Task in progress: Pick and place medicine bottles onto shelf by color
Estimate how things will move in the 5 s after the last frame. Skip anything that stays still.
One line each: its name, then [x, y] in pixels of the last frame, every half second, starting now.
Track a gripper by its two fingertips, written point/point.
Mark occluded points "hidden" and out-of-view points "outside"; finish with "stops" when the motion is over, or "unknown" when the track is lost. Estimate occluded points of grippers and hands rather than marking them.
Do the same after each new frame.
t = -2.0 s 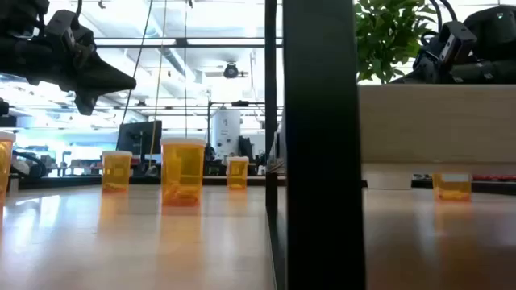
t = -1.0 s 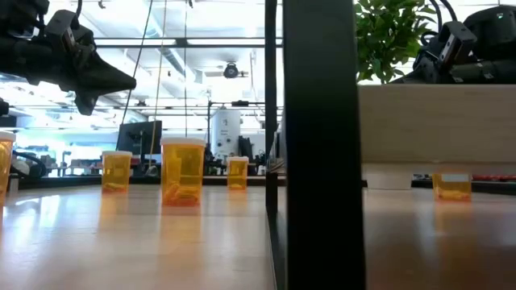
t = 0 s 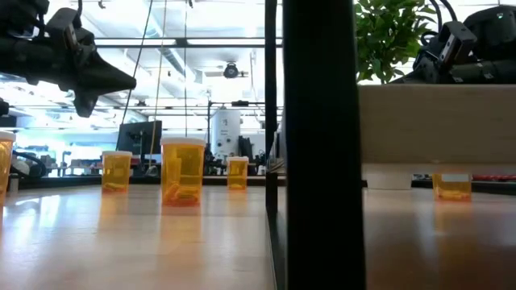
amber pill bottle with white cap: [451, 172] [451, 172] [451, 172] [451, 172] [451, 172] [451, 172] [451, 172] [449, 172] [445, 172] [444, 175] [459, 186]
robot's left gripper: [137, 87]/[137, 84] [133, 3]/outside outside outside outside [186, 10]/outside [168, 47]/[174, 26] [165, 46]/[172, 19] [170, 42]/[178, 14] [177, 37]/[187, 7] [175, 35]/[183, 2]
robot's right gripper: [381, 90]/[381, 92] [368, 6]/[367, 8] outside outside outside [372, 17]/[381, 35] [418, 56]/[427, 72] [442, 130]/[460, 134] [443, 150]/[470, 154] [430, 151]/[461, 156] [462, 138]/[452, 147]

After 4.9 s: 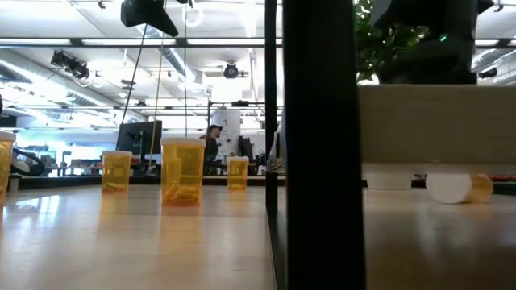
amber pill bottle with white cap: [460, 186] [458, 186] [455, 186] [456, 186] [450, 180] [369, 42] hidden hidden hidden hidden hidden
robot's left gripper: [176, 36]/[185, 5] [172, 35]/[182, 1] [177, 35]/[189, 1] [181, 32]/outside [184, 30]/outside outside outside outside outside outside outside
robot's right gripper: [438, 140]/[445, 152] [505, 144]/[454, 151] [494, 179]/[441, 177] [493, 196]/[447, 191] [466, 185]/[445, 183] [362, 30]/[364, 46] outside outside outside outside outside

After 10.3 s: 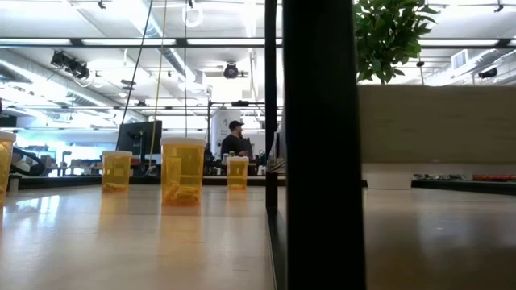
wooden shelf with black frame: [391, 129] [391, 129] [391, 129] [391, 129] [391, 129] [391, 129] [391, 129] [393, 130] [396, 131] [403, 132] [411, 133]
robot's left gripper: outside outside outside outside outside outside outside outside outside stops

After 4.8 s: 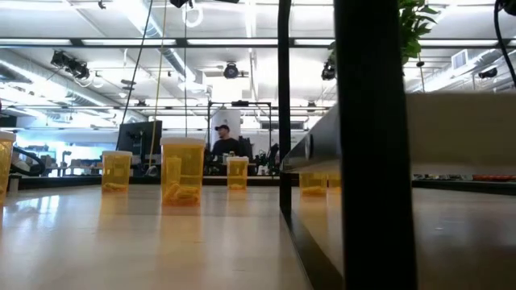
robot's left gripper: [240, 1]/outside [240, 1]/outside [234, 9]/outside [230, 14]/outside [230, 14]/outside [229, 14]/outside [229, 14]/outside [228, 17]/outside outside outside outside
robot's right gripper: outside outside outside outside outside outside outside [502, 18]/[475, 43] [339, 92]/[334, 104] [314, 143]/[314, 148] [305, 145]/[307, 148]

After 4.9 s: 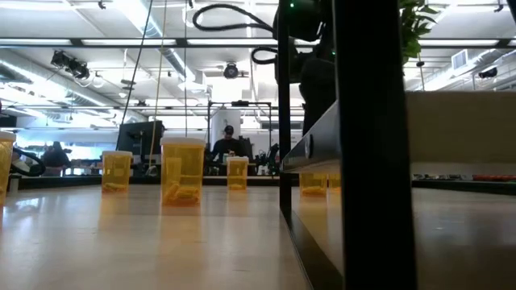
wooden shelf with black frame: [411, 133] [411, 133] [411, 133] [411, 133] [411, 133] [411, 133] [411, 133] [411, 133] [412, 133] [424, 133] [424, 133]
robot's right gripper: [307, 143]/[309, 146] [314, 160]/[316, 161] [313, 163]/[316, 165] [322, 165]/[324, 166] [362, 129]/[359, 137] [487, 28]/[466, 54] outside outside outside outside outside

